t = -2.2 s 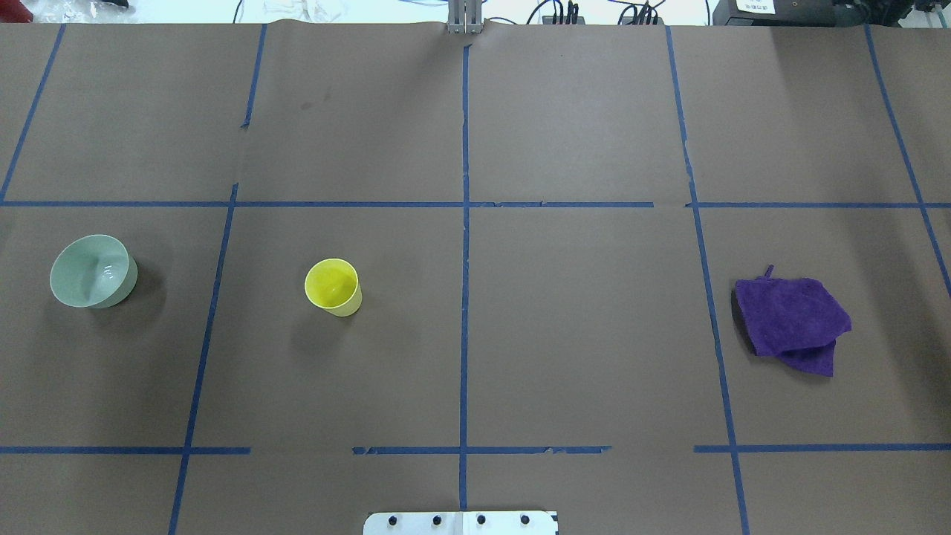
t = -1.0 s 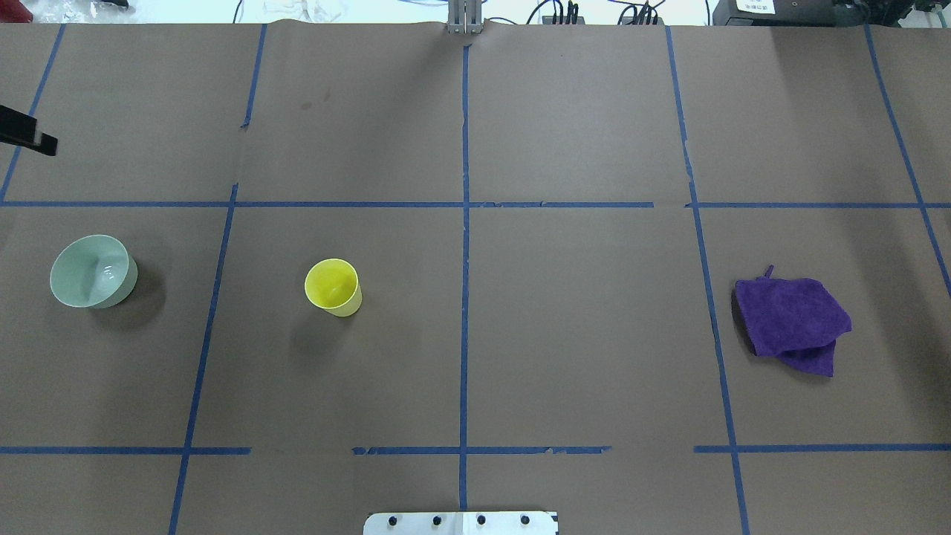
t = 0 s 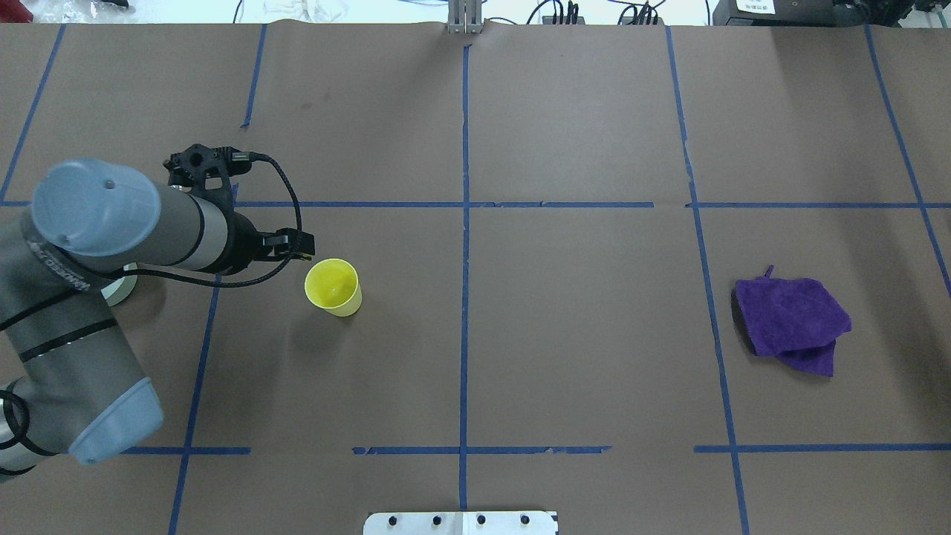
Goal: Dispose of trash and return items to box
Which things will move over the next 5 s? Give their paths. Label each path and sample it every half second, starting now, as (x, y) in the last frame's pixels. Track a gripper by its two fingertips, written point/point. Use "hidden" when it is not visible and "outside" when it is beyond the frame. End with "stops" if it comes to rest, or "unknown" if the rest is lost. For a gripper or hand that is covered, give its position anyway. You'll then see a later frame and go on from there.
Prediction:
yellow cup: (334, 287) (334, 287) (335, 283) (336, 278) (294, 243) (235, 195) (133, 127) (21, 58) hidden hidden hidden
purple cloth: (792, 320) (792, 320) (792, 320) (792, 320) (792, 320) (792, 320) (792, 320) (792, 320) (782, 322) (796, 305) (812, 267)
robot's left gripper: (246, 257)/(304, 251) (268, 281)/(325, 277) (285, 292)/(330, 289) (318, 288)/(320, 288) (270, 229)/(272, 229) (207, 197)/(210, 196) (94, 115)/(97, 115) outside outside outside outside
robot's right gripper: outside outside outside outside outside (920, 212)/outside (833, 264)/(888, 269) (795, 297)/(849, 300) (798, 313)/(818, 313) (817, 293)/(820, 293) (845, 253)/(847, 254)

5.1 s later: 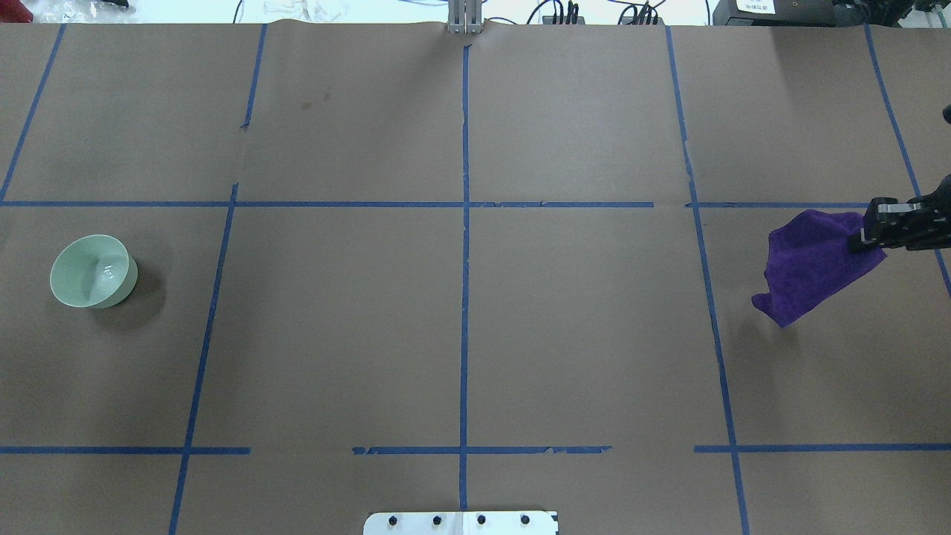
purple cloth: (814, 262) (854, 215) (884, 190) (930, 162) (947, 155) (949, 160) (949, 171) hidden hidden hidden hidden
robot's left gripper: outside outside outside outside outside outside outside outside outside outside (15, 239)/(66, 241)
robot's right gripper: (850, 245)/(852, 246) (896, 195)/(898, 196) (939, 168)/(941, 169) outside outside outside outside outside outside outside outside

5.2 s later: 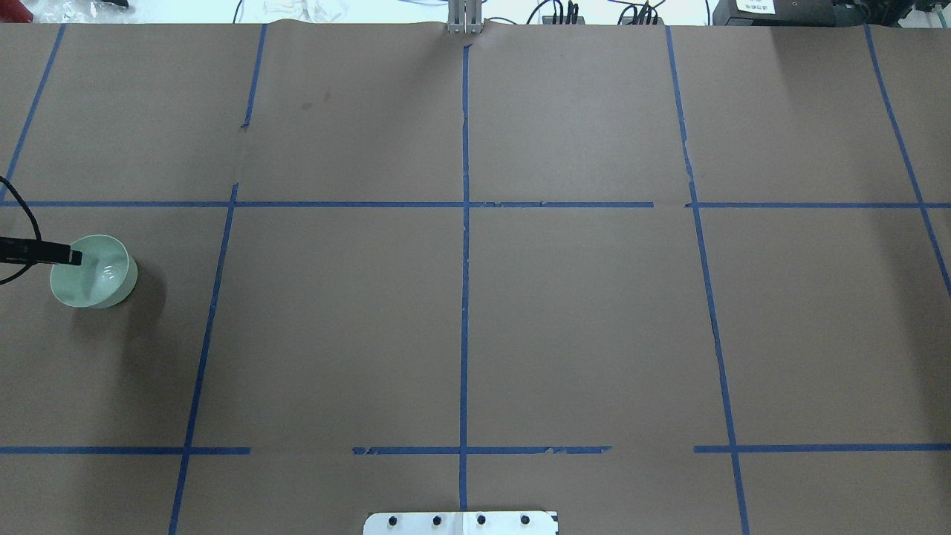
pale green bowl: (94, 272) (94, 272) (95, 275) (101, 280) (90, 275) (64, 264) (24, 241) hidden hidden hidden hidden
robot's left gripper: (30, 256)/(80, 258) (40, 273)/(82, 274) (64, 275)/(69, 275) (79, 283)/(81, 283) (75, 279)/(77, 279) (43, 266)/(45, 266) outside outside outside outside outside

